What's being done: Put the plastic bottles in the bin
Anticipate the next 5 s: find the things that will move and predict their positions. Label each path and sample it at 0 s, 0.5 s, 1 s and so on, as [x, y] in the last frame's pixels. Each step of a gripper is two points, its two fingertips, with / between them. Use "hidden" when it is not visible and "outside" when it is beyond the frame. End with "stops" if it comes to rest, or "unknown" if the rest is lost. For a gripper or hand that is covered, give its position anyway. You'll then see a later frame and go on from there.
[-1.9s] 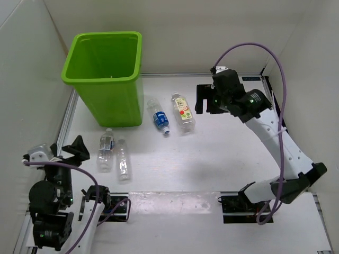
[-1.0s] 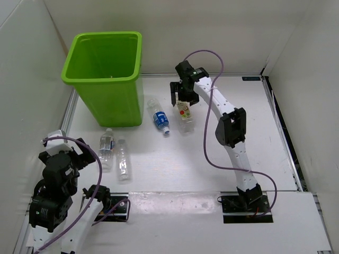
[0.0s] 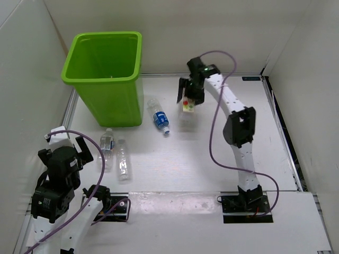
clear bottle with fruit label: [188, 107] [165, 42] [129, 37] [124, 47] [134, 50] [131, 55] [130, 49] [125, 49] [120, 77] [122, 74] [121, 75]
robot's left gripper: [59, 155]/[83, 147] [63, 154]/[86, 146] [66, 152]/[89, 146] [68, 150]/[91, 145] [68, 149]/[92, 144] [66, 151]/[89, 146] [65, 153]/[89, 147] [64, 152]/[88, 147] [64, 153]/[88, 148] [63, 154]/[86, 147] [62, 155]/[86, 149]
robot's right gripper: [179, 103]/[193, 105] [149, 32]/[161, 35] [117, 39]/[134, 36] [113, 51]/[131, 44] [123, 38]/[143, 28] [114, 45]/[133, 34] [116, 37]/[134, 27] [112, 36]/[128, 30] [115, 39]/[132, 35] [179, 7]/[196, 13] [156, 99]/[170, 102]

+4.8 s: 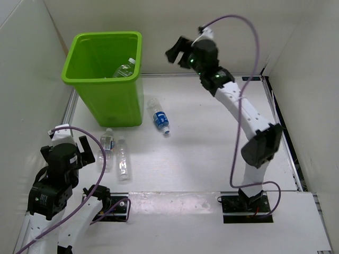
clear bottle with blue label: [158, 116] [159, 116] [161, 117] [168, 115] [169, 62] [143, 28] [123, 44] hidden hidden hidden hidden
robot's left gripper: [62, 155]/[86, 148] [62, 156]/[86, 149] [62, 156]/[86, 150] [63, 156]/[86, 149] [63, 157]/[86, 149] [66, 155]/[89, 147] [68, 154]/[91, 147] [69, 153]/[91, 147] [67, 148]/[90, 142] [97, 152]/[116, 146] [110, 153]/[128, 149]
robot's right gripper: [167, 53]/[182, 58] [151, 113]/[165, 115] [155, 121]/[169, 123] [160, 121]/[169, 124] [171, 71]/[178, 78] [120, 31]/[131, 29] [116, 60]/[130, 54] [115, 61]/[132, 55] [163, 24]/[188, 22] [229, 82]/[252, 85] [217, 102]/[238, 101]

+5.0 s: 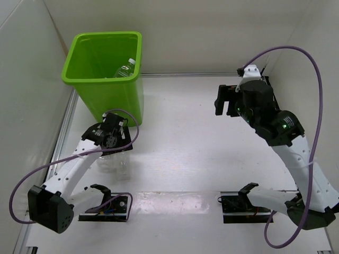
slim clear unlabelled bottle: [123, 159] [123, 159] [127, 158] [132, 138] [131, 85] [108, 42] [110, 74] hidden hidden hidden hidden
robot's left gripper: [110, 153]/[128, 149] [114, 158]/[132, 154] [122, 159]/[134, 157] [129, 145]/[141, 145] [134, 77]/[149, 85] [92, 27]/[109, 26] [92, 38]/[114, 36] [70, 108]/[94, 103] [88, 142]/[106, 134] [93, 146]/[110, 139] [99, 154]/[115, 146]
robot's right gripper: [216, 102]/[238, 101] [228, 103]/[249, 103] [229, 102]/[249, 103] [225, 105]/[244, 109] [222, 107]/[240, 111] [227, 108]/[245, 113] [226, 108]/[244, 112] [222, 114]/[240, 118] [219, 113]/[236, 117] [222, 114]/[239, 118] [225, 113]/[243, 116]

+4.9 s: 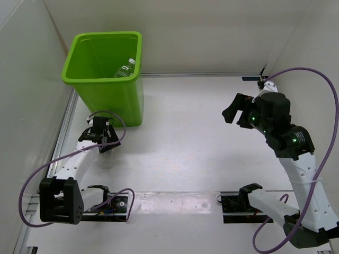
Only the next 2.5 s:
clear bottle with grey-white label: [106, 149] [109, 149] [101, 107] [93, 64] [97, 44] [111, 81]
robot's left gripper: [97, 152]/[114, 145] [106, 154]/[116, 147] [73, 137]/[85, 128] [45, 73]/[62, 63] [83, 44]/[104, 38] [84, 69]/[105, 63]
robot's right gripper: [224, 112]/[242, 115] [226, 113]/[245, 117] [220, 110]/[238, 115] [220, 107]/[236, 113] [231, 108]/[248, 114] [238, 109]/[258, 117]

